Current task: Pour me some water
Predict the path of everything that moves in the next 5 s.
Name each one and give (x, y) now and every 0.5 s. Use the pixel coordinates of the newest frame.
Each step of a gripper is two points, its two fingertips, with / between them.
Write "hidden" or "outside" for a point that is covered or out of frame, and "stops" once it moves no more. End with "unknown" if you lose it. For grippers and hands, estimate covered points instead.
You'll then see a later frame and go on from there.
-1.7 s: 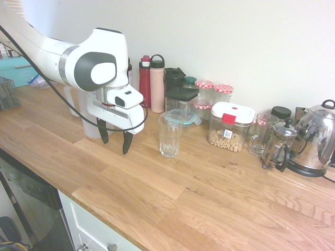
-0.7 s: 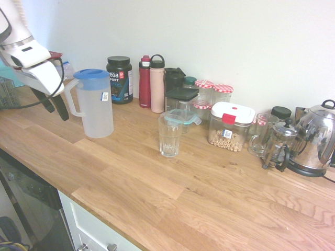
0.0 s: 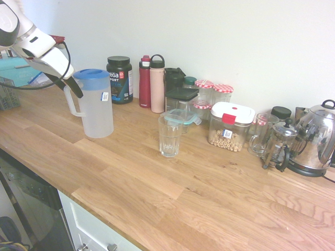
translucent pitcher with blue lid: (94, 103) (94, 103) (94, 103) (92, 104) (93, 109) (99, 117) (105, 126) (132, 133) (168, 140) (185, 143) (190, 144)
gripper: (81, 94)/(67, 89) (84, 95)/(72, 90) (81, 95)/(75, 93) (78, 96)/(76, 95) (54, 93)/(53, 92) (48, 98)/(46, 97) (72, 105)/(71, 105) (125, 140)/(121, 139) (173, 133)/(169, 133) (186, 117)/(183, 117) (188, 114)/(186, 115)

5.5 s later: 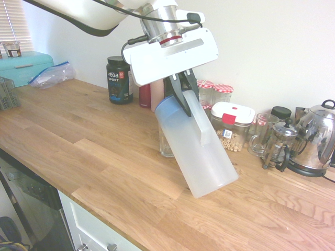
translucent pitcher with blue lid: (196, 144) (195, 137) (193, 131) (185, 133) (150, 130) (104, 101) (77, 80) (87, 87) (96, 93) (101, 98) (101, 100)
gripper: (193, 109)/(191, 110) (195, 103)/(193, 104) (194, 97)/(192, 98) (188, 106)/(185, 107) (142, 117)/(140, 117) (87, 93)/(85, 93) (59, 76)/(57, 76) (72, 80)/(71, 80) (83, 88)/(82, 88) (88, 91)/(87, 91) (86, 92)/(85, 91)

